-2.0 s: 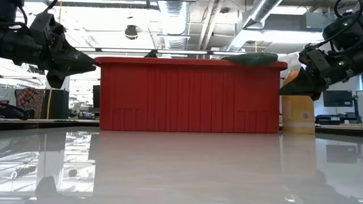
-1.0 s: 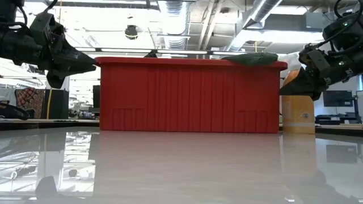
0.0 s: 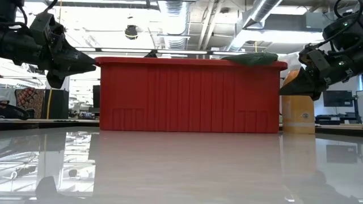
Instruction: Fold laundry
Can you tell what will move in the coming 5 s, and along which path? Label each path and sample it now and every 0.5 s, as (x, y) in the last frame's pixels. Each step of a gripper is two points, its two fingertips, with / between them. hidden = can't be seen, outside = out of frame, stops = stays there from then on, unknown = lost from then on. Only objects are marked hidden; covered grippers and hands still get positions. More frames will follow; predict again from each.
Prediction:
blue denim jeans: (173, 88) (173, 88) (173, 88) (173, 88) (173, 88) (173, 88) (173, 86) (173, 83) (173, 78) (174, 76) (173, 70)
left gripper: (96, 61)/(96, 69) (95, 62)/(96, 70) (94, 64)/(94, 73) (115, 27)/(115, 34) (142, 12)/(141, 18) (151, 29)/(148, 32) (154, 48)/(150, 49) (159, 45)/(155, 46) (165, 37)/(161, 39) (163, 27)/(159, 29) (147, 1)/(145, 7)
right gripper: (279, 91)/(280, 95) (278, 91)/(279, 95) (278, 90)/(279, 94) (273, 53)/(274, 56) (259, 7)/(261, 9) (224, 5)/(226, 8) (199, 12)/(200, 20) (198, 13)/(201, 22) (183, 23)/(187, 34) (171, 30)/(174, 36) (169, 18)/(172, 21)

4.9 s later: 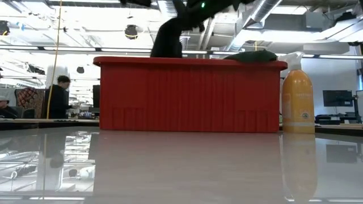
blue denim jeans: (174, 73) (172, 58) (172, 44) (184, 41) (227, 56) (239, 61) (248, 90) (247, 99) (247, 99) (247, 99) (222, 75)
left gripper: (151, 1)/(150, 6) (133, 1)/(131, 7) (136, 0)/(135, 3) (140, 0)/(138, 1) (141, 0)/(140, 2) (139, 1)/(138, 6) (138, 2)/(137, 7) (138, 1)/(138, 6) (135, 6)/(135, 11) (135, 7)/(134, 12) outside
right gripper: (167, 23)/(170, 28) (176, 0)/(180, 1) outside outside outside outside outside (205, 7)/(211, 13) (196, 43)/(205, 46) (190, 61)/(199, 63) outside

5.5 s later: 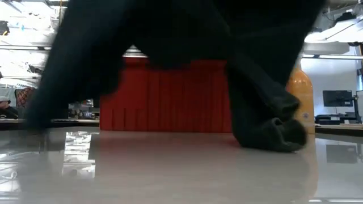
blue denim jeans: (190, 45) (189, 70) (188, 94) (187, 113) (187, 112) (184, 113) (181, 112) (178, 111) (174, 106) (169, 94) (156, 64)
left gripper: outside outside outside (153, 60)/(147, 62) (142, 75)/(135, 77) (137, 93)/(131, 95) (129, 92)/(123, 94) (121, 90)/(115, 92) (116, 89)/(110, 91) outside outside

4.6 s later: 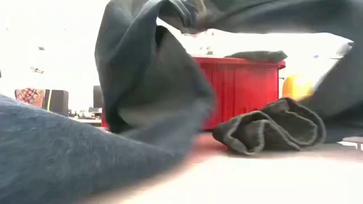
blue denim jeans: (167, 91) (152, 54) (163, 41) (173, 55) (176, 77) (180, 100) (181, 108) (182, 107) (183, 107) (184, 106) (186, 105)
left gripper: outside outside outside outside outside (75, 71)/(69, 71) (83, 49)/(64, 71) (87, 50)/(66, 76) (87, 68)/(72, 83) (88, 86)/(79, 90) (75, 81)/(69, 83)
right gripper: outside outside outside outside outside (328, 74)/(315, 75) (329, 69)/(311, 76) (327, 70)/(311, 77) (325, 74)/(313, 78) (322, 78)/(316, 79) (325, 87)/(318, 87)

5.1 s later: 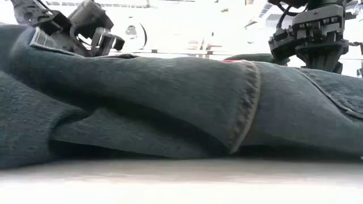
blue denim jeans: (186, 105) (181, 79) (180, 74) (178, 69) (177, 66) (175, 67) (174, 67) (174, 69) (173, 70) (174, 68) (178, 62)
left gripper: (73, 80)/(67, 82) (79, 37)/(74, 39) outside outside outside outside outside outside outside outside outside
right gripper: (325, 88)/(319, 88) (292, 25)/(286, 27) outside outside outside outside outside outside outside outside outside

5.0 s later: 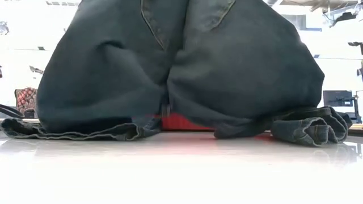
blue denim jeans: (178, 62) (180, 64) (181, 65) (182, 68) (182, 68) (182, 68) (186, 57) (191, 42) (185, 34) (174, 28) (162, 25)

